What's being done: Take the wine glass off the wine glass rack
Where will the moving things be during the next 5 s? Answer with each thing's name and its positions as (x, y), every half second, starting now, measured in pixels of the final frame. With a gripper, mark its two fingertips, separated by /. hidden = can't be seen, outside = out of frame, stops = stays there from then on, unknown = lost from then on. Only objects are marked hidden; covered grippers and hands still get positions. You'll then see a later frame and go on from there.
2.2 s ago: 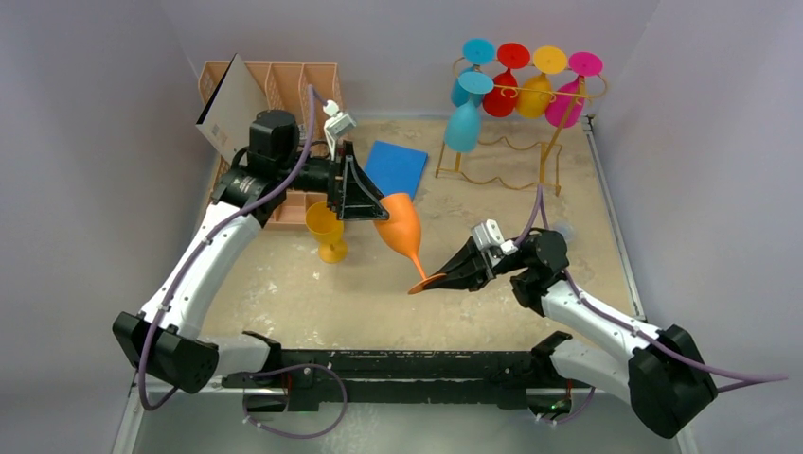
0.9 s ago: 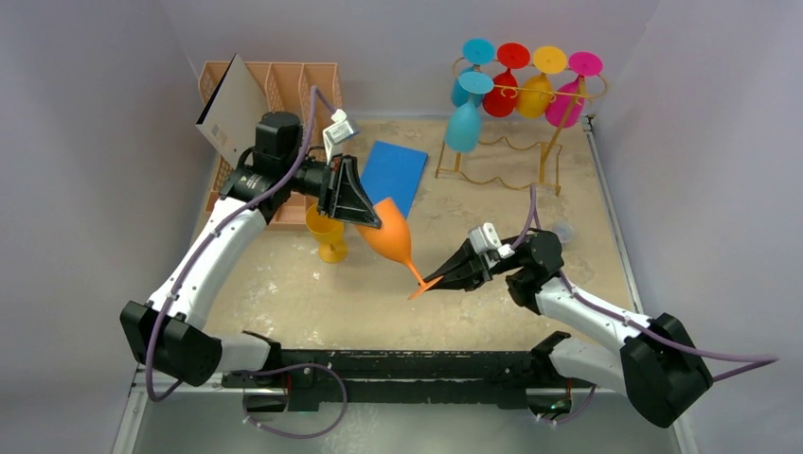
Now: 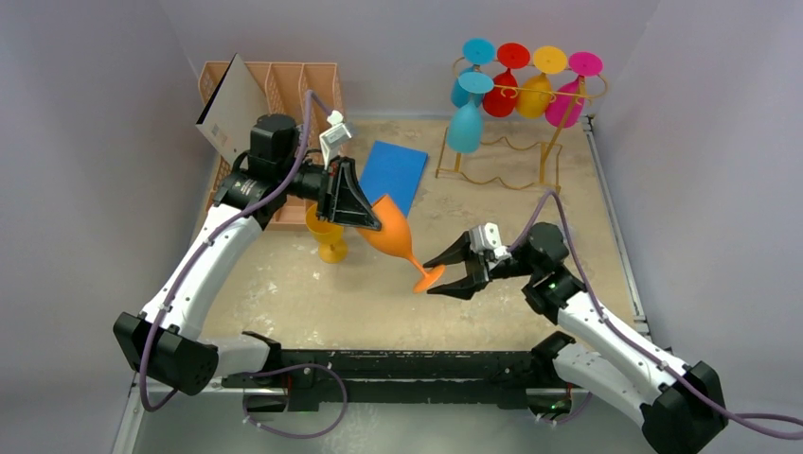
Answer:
orange wine glass: (397, 238) (393, 233) (382, 218) (386, 223) (370, 215) (363, 209) (358, 209) stops
robot's left gripper: (382, 222)/(382, 223) (380, 222)/(380, 223) (374, 210)/(375, 211) (389, 211)/(390, 212) (385, 206)/(386, 207) (380, 203)/(382, 204) (376, 205)/(377, 206) (371, 204)/(373, 205) (367, 200)/(369, 201) (366, 199)/(369, 200) (360, 198)/(382, 206)
robot's right gripper: (427, 290)/(423, 267) (428, 270)/(432, 242) (438, 252)/(456, 222) (470, 224)/(510, 222) (466, 233)/(502, 234) (463, 233)/(499, 235) stops

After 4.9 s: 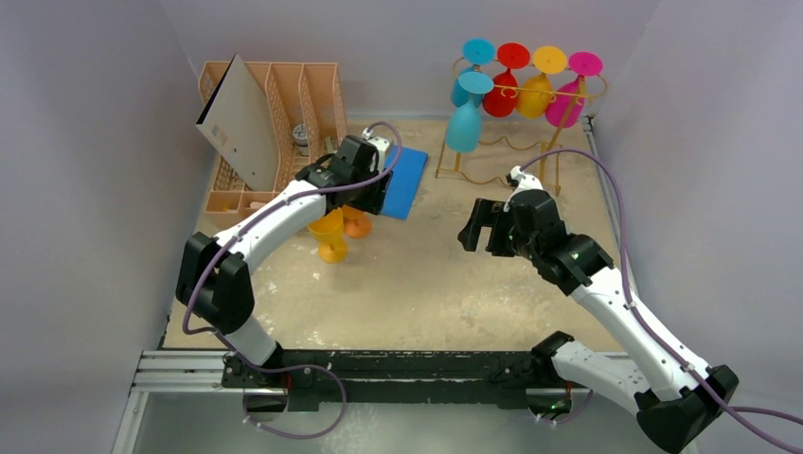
light blue wine glass: (467, 115) (467, 115) (467, 115) (467, 115) (467, 115) (467, 115) (467, 115) (469, 115) (479, 109) stops
robot's left gripper: (362, 199)/(380, 206) (345, 178)/(377, 189) (289, 186)/(329, 192) (250, 210)/(292, 206) (249, 218)/(291, 212) (258, 222)/(299, 216) (257, 219)/(298, 213) (258, 218)/(299, 211) (255, 217)/(296, 209) (247, 216)/(289, 209) (247, 215)/(290, 208)
robot's right gripper: (460, 235)/(496, 238) (456, 226)/(493, 229) (456, 170)/(488, 176) (472, 106)/(498, 115) (472, 87)/(494, 96) (478, 78)/(498, 88) (480, 80)/(495, 89) (481, 79)/(490, 85) (483, 75)/(486, 77) stops

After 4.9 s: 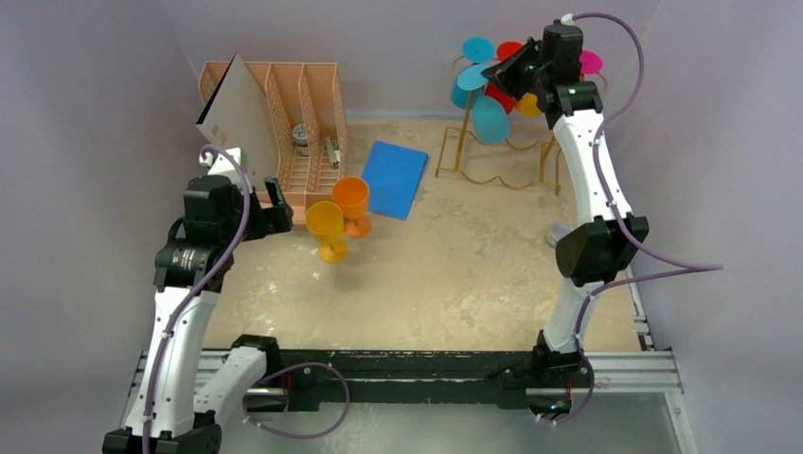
light blue wine glass: (484, 107) (483, 107) (481, 109) (479, 110) (465, 109) (459, 115) (461, 121) (464, 131) (461, 136) (452, 155) (426, 225)
blue wine glass: (472, 74) (472, 74) (472, 74) (472, 75) (462, 82) (457, 86) stops
red wine glass: (504, 82) (504, 82) (504, 82) (504, 83) (496, 89) (491, 91) stops
yellow wine glass: (538, 85) (538, 85) (538, 85) (538, 86) (530, 90) (525, 93) stops
magenta wine glass: (571, 93) (571, 93) (571, 93) (571, 93) (563, 96) (559, 99) stops
robot's left gripper: (247, 217)/(290, 210) (253, 215)/(296, 210) (256, 214)/(298, 210) (259, 212)/(301, 209) (271, 202)/(310, 203) (281, 203)/(318, 205) (286, 201)/(322, 203) (289, 202)/(324, 205) (295, 203)/(329, 206) (312, 206)/(339, 207) (345, 211)/(365, 215)
robot's right gripper: (487, 73)/(487, 73) (486, 74)/(486, 74) (483, 75)/(483, 75) (480, 75)/(480, 76) (468, 78)/(469, 78) (464, 85)/(464, 85) (467, 92)/(467, 92) (467, 101)/(467, 101) (466, 106)/(466, 106) (458, 125)/(458, 125) (419, 214)/(420, 214)

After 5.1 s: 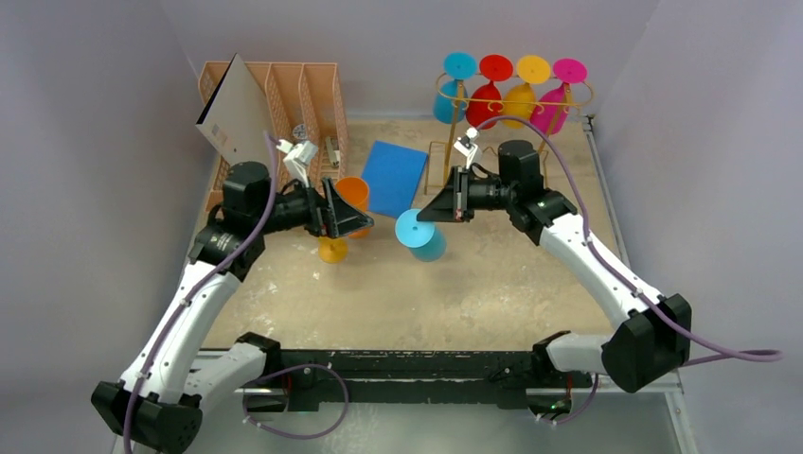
light blue wine glass: (422, 236) (400, 226) (395, 229) (395, 227) (394, 225) (394, 223) stops
robot's left gripper: (352, 214)/(371, 218) (376, 224)/(390, 226) (382, 220)/(386, 220) (384, 219)/(385, 219) (386, 217)/(386, 217) (387, 213)/(387, 213) (388, 214)/(388, 214) (387, 210)/(388, 210) (386, 209)/(388, 210) (388, 211)/(393, 218) (395, 217)/(395, 217)
robot's right gripper: (418, 216)/(418, 216) (400, 209)/(400, 209) (395, 213)/(395, 213) (396, 217)/(396, 217) (397, 220)/(400, 220) (402, 216)/(411, 215) (411, 219)/(424, 218) (398, 232)/(401, 230) (394, 231)/(394, 231) (392, 238)/(392, 238) (391, 243)/(392, 241)

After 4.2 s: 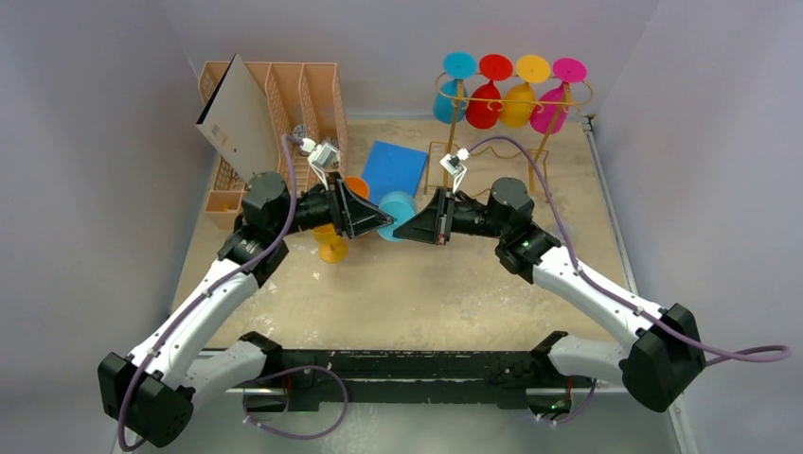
light blue wine glass: (397, 216) (394, 217) (392, 218) (391, 219) (394, 221) (399, 222) (403, 234) (403, 242) (401, 246) (399, 249) (396, 252)
robot's left gripper: (387, 210)/(392, 217) (394, 216)/(395, 218) (394, 217)/(395, 217) (394, 214)/(394, 215) (394, 216)/(396, 221) (372, 207)/(388, 222) (360, 202)/(381, 215) (372, 202)/(389, 215) (382, 202)/(387, 212) (384, 216)/(384, 223) (384, 224)/(384, 226)
robot's right gripper: (394, 232)/(394, 232) (392, 240)/(392, 240) (392, 244)/(393, 241) (390, 236)/(391, 235) (393, 239)/(393, 239) (404, 253)/(404, 253) (419, 283)/(419, 283) (420, 284)/(420, 283) (423, 297)/(423, 296) stops

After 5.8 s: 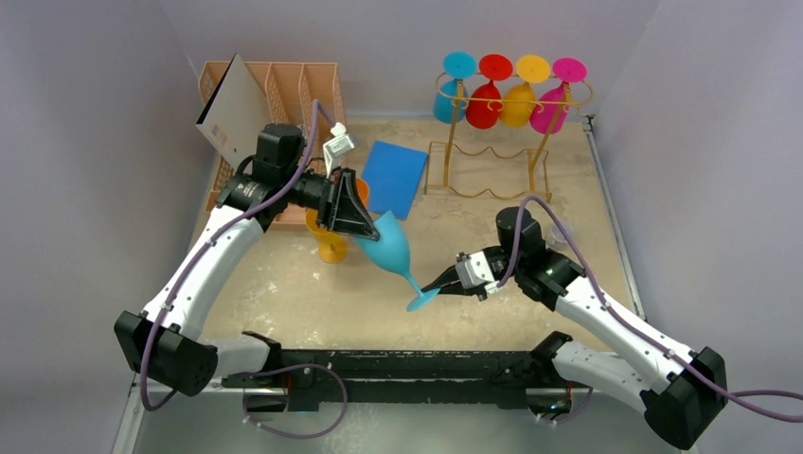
light blue wine glass: (391, 256) (391, 255) (391, 256) (390, 257) (384, 255) (372, 238) (380, 232) (384, 219) (390, 209) stops
robot's left gripper: (381, 233)/(381, 234) (377, 240)/(377, 241) (378, 241)/(377, 242) (377, 242)/(376, 243) (375, 242)/(375, 243) (368, 226)/(369, 227) (384, 223)/(386, 224) (396, 220)/(398, 221) (402, 208)/(403, 209) stops
robot's right gripper: (421, 292)/(421, 292) (420, 290)/(417, 283) (421, 292)/(416, 276) (422, 295)/(415, 273) (425, 296)/(419, 271) (429, 280)/(431, 251) (451, 227)/(485, 217) (457, 232)/(488, 232) stops

